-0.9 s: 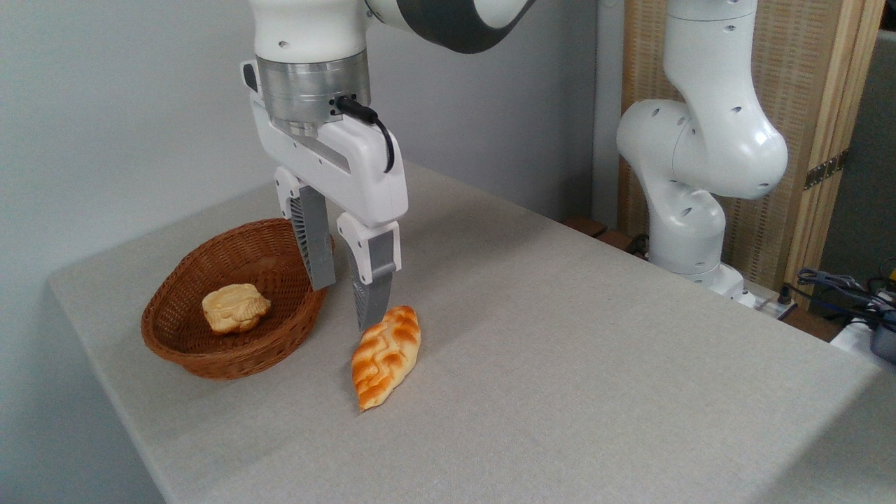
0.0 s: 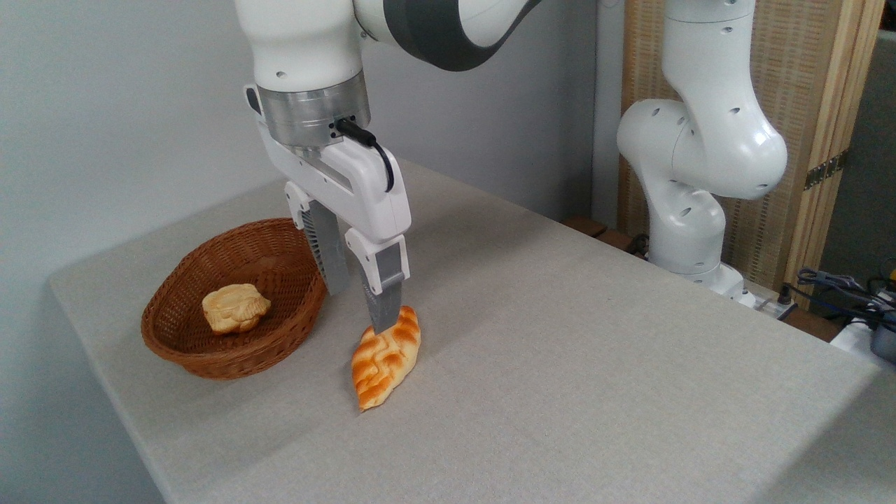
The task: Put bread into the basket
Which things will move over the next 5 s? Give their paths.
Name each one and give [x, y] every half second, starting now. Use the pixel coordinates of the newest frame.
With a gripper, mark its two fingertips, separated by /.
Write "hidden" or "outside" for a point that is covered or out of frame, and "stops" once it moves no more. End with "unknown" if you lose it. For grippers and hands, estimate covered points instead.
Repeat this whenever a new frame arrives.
braided golden bread: [386, 356] [386, 356] [386, 356] [386, 356] [386, 356] [386, 356] [381, 344] [346, 298] [262, 241] [255, 263] [267, 280]
robot gripper: [337, 291]/[384, 332] [351, 307]/[407, 333] [346, 328]/[407, 347] [350, 333]/[407, 351] [354, 339]/[407, 355] [357, 343]/[407, 358] [360, 333]/[396, 345] [330, 282]/[364, 297] [251, 224]/[281, 244] [242, 248]/[276, 267] [234, 244]/[277, 272]

